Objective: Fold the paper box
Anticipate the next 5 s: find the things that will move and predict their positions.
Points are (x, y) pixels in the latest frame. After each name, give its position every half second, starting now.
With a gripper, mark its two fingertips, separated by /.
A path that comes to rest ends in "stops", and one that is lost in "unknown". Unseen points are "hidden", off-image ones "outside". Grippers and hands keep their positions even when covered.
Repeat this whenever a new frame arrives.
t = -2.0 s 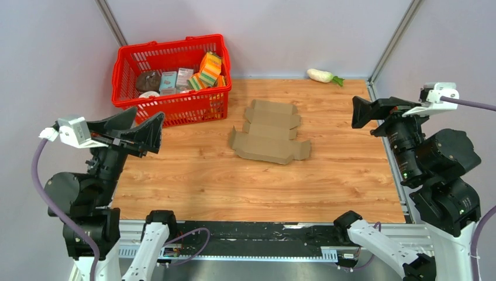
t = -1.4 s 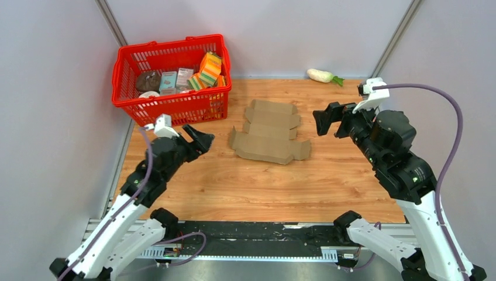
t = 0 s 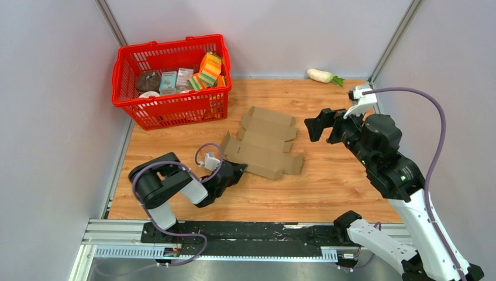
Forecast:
brown cardboard box blank: (263, 144) (262, 153) (258, 168) (257, 175) (255, 181) (241, 165) (254, 164) (257, 181) (257, 182) (257, 183) (252, 186)
robot's left gripper: (246, 164)/(246, 164) (236, 156)/(236, 156) (227, 163)/(227, 163) (227, 170)/(227, 170) (228, 170)/(228, 170) (185, 148)/(201, 152) (200, 153)/(216, 155) (220, 153)/(232, 154) (228, 143)/(236, 144) (230, 154)/(233, 155) (236, 153)/(236, 153)
robot's right gripper: (305, 120)/(331, 115) (281, 138)/(302, 128) (258, 140)/(270, 122) (245, 159)/(251, 136) (247, 139)/(247, 138) (259, 126)/(259, 126) (289, 142)/(289, 142) (287, 152)/(297, 152) (275, 136)/(287, 134) (269, 138)/(280, 136) (258, 140)/(269, 136)

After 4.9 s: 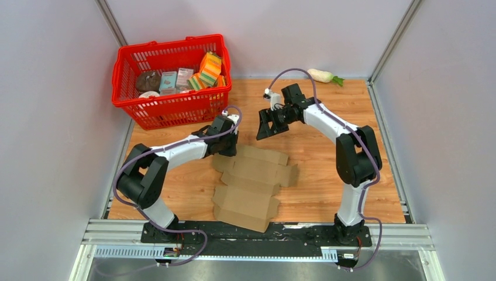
brown cardboard box blank: (252, 186) (253, 186) (248, 190) (247, 190) (248, 185) (249, 184) (250, 183) (250, 183) (250, 183) (250, 183) (250, 170)
robot's left gripper: (236, 153)/(236, 153) (237, 152)/(237, 152) (240, 155)/(243, 156) (253, 158)/(257, 159) (224, 160)/(226, 161) (226, 166)/(226, 166) (237, 173)/(237, 173) (233, 139)/(244, 142) (243, 137)/(249, 139) (246, 142)/(246, 142) (233, 134)/(233, 134)
robot's right gripper: (258, 138)/(269, 134) (255, 150)/(260, 148) (252, 159)/(252, 159) (255, 158)/(255, 158) (258, 154)/(258, 154) (258, 154)/(258, 154) (258, 153)/(258, 153) (257, 154)/(257, 154) (257, 154)/(257, 154) (255, 155)/(262, 152) (261, 121)/(279, 126)

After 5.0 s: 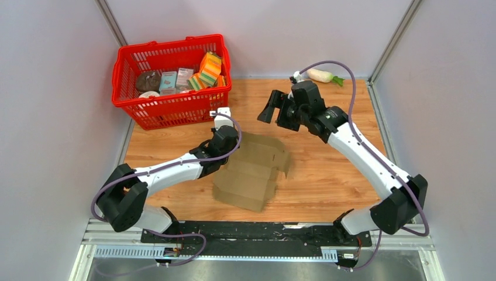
brown cardboard box blank: (250, 169) (258, 163) (263, 164) (263, 164) (270, 163) (271, 150) (264, 141) (264, 143) (264, 143) (265, 144) (266, 147)
robot's left gripper: (232, 134)/(232, 134) (228, 138)/(228, 138) (231, 137)/(231, 137) (232, 137)/(232, 137) (222, 141)/(231, 142) (214, 162)/(224, 164) (220, 159)/(229, 161) (228, 161)/(236, 164) (230, 156)/(238, 157) (232, 151)/(238, 152) (229, 149)/(236, 150)
robot's right gripper: (259, 118)/(277, 123) (257, 127)/(265, 142) (249, 122)/(255, 135) (250, 127)/(253, 133) (251, 136)/(251, 136) (252, 127)/(252, 127) (248, 127)/(248, 127) (249, 131)/(249, 131) stops

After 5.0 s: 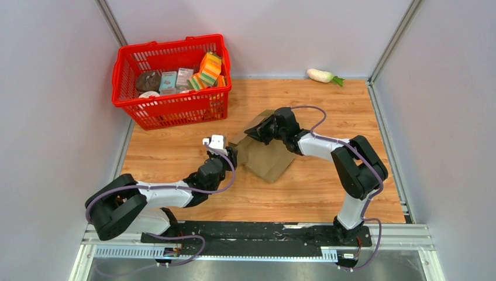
brown cardboard box blank: (266, 147) (273, 152) (274, 154) (265, 147) (265, 148) stops
robot's left gripper: (229, 148)/(236, 149) (234, 149)/(242, 150) (234, 153)/(245, 155) (220, 150)/(233, 151) (232, 152)/(241, 154) (239, 154)/(247, 156) (237, 160)/(246, 163) (235, 158)/(244, 160) (229, 159)/(235, 160) (235, 168)/(235, 168) (245, 159)/(245, 159)

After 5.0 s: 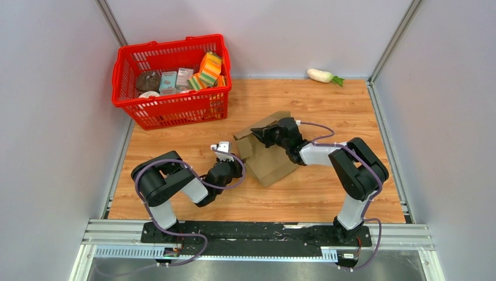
brown cardboard box blank: (269, 150) (268, 152) (267, 152) (265, 149) (262, 148) (264, 149) (267, 151) (265, 160) (262, 163) stops
robot's left gripper: (244, 159)/(244, 159) (237, 168)/(241, 169) (226, 160)/(236, 162) (232, 156)/(240, 158) (231, 156)/(237, 157) (233, 156)/(241, 158) (238, 151)/(242, 152) (235, 147)/(235, 147) (236, 147)/(236, 147) (233, 150)/(233, 150) (232, 151)/(232, 151)
robot's right gripper: (252, 129)/(252, 129) (252, 131)/(252, 131) (251, 131)/(251, 131) (249, 128)/(249, 128) (249, 132)/(249, 132) (250, 133)/(250, 133) (252, 135)/(252, 135) (253, 139)/(253, 139) (254, 143)/(254, 143) (266, 148)/(281, 150) (285, 158)/(285, 158)

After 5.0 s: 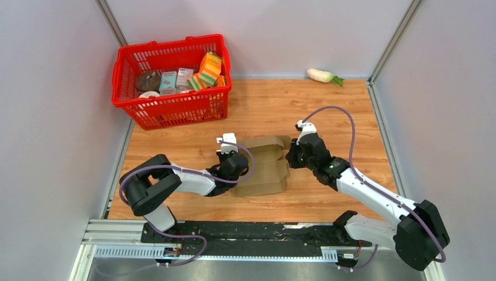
robot's right gripper: (287, 157)/(287, 157) (282, 142)/(282, 142) (272, 145)/(272, 145) (284, 154)/(284, 154) (273, 153)/(273, 153) (274, 157)/(274, 157) (288, 171)/(288, 171) (288, 162)/(300, 163) (288, 151)/(290, 151) (285, 154)/(285, 154) (280, 154)/(280, 154)

